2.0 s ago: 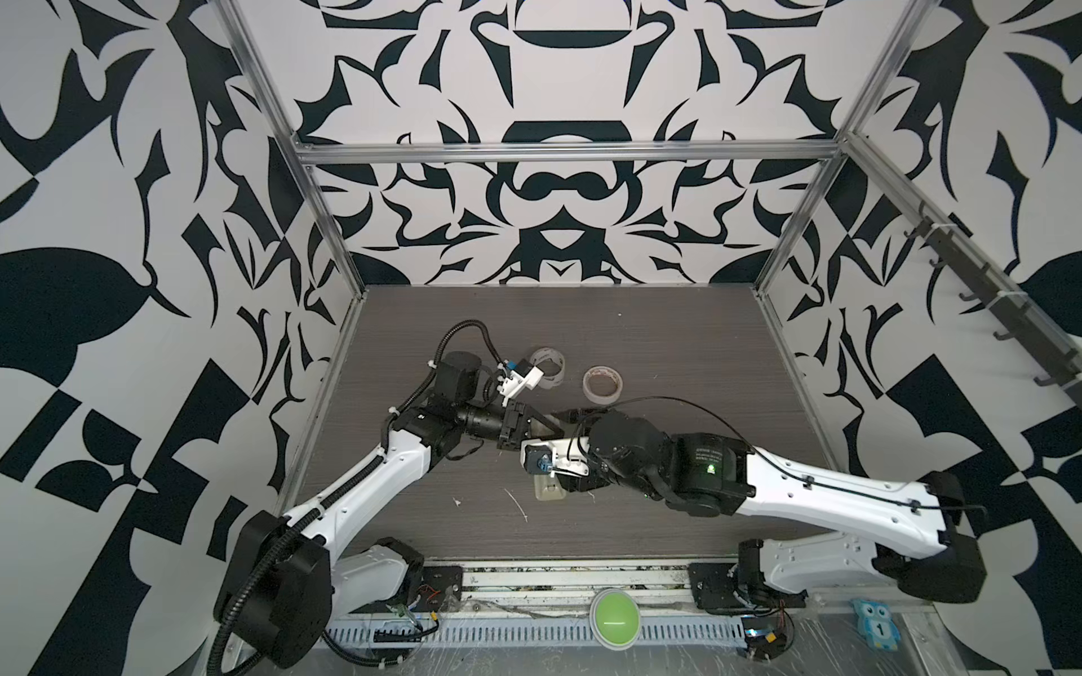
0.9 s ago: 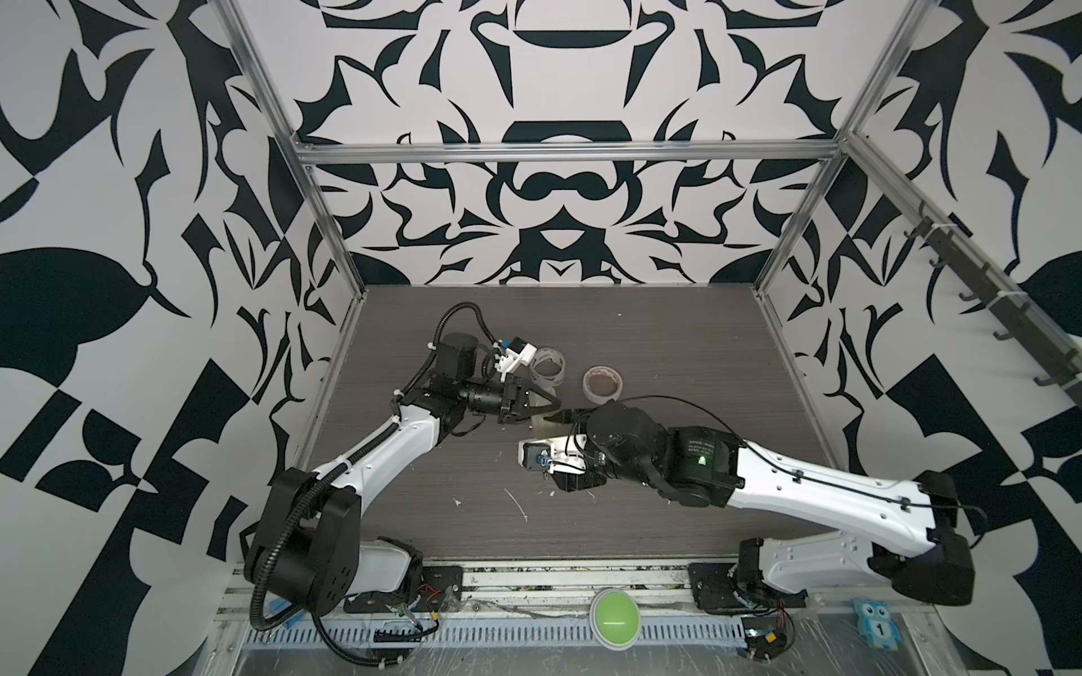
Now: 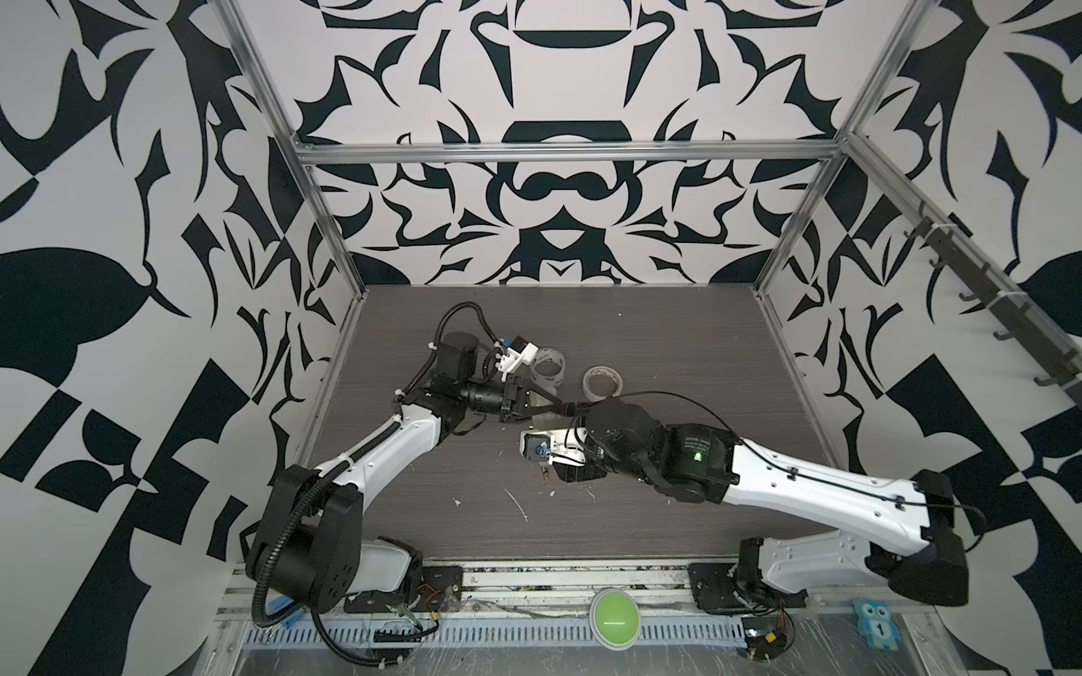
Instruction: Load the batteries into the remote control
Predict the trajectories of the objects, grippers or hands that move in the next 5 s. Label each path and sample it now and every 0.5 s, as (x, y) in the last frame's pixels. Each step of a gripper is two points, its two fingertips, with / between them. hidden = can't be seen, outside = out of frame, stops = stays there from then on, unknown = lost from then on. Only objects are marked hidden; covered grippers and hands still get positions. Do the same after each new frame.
robot's right gripper: (548, 451)/(551, 411) (549, 453)/(552, 412) (549, 450)/(553, 410) (549, 444)/(555, 405) (549, 441)/(556, 403) (550, 438)/(559, 401) (551, 437)/(559, 399) (551, 430)/(560, 393) (555, 436)/(564, 399) (550, 443)/(557, 405) (549, 447)/(556, 407)

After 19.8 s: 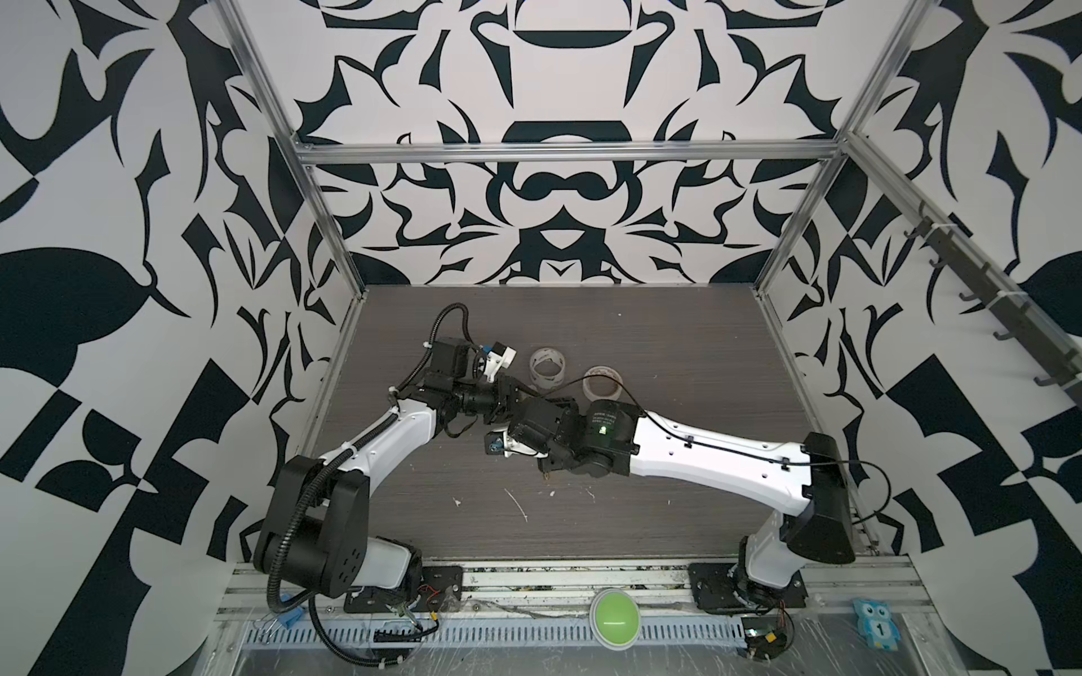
robot's left gripper: (539, 404)/(543, 400) (539, 405)/(543, 400) (540, 405)/(544, 401) (541, 408)/(545, 403) (552, 413)/(555, 409) stops
robot's right gripper: (547, 444)/(545, 408) (547, 446)/(545, 409) (549, 455)/(545, 418) (562, 447)/(566, 411) (550, 457)/(552, 427) (548, 456)/(550, 426) (549, 456)/(550, 424) (550, 453)/(550, 424) (551, 449)/(551, 423) (551, 448)/(551, 423) (550, 440)/(552, 413)

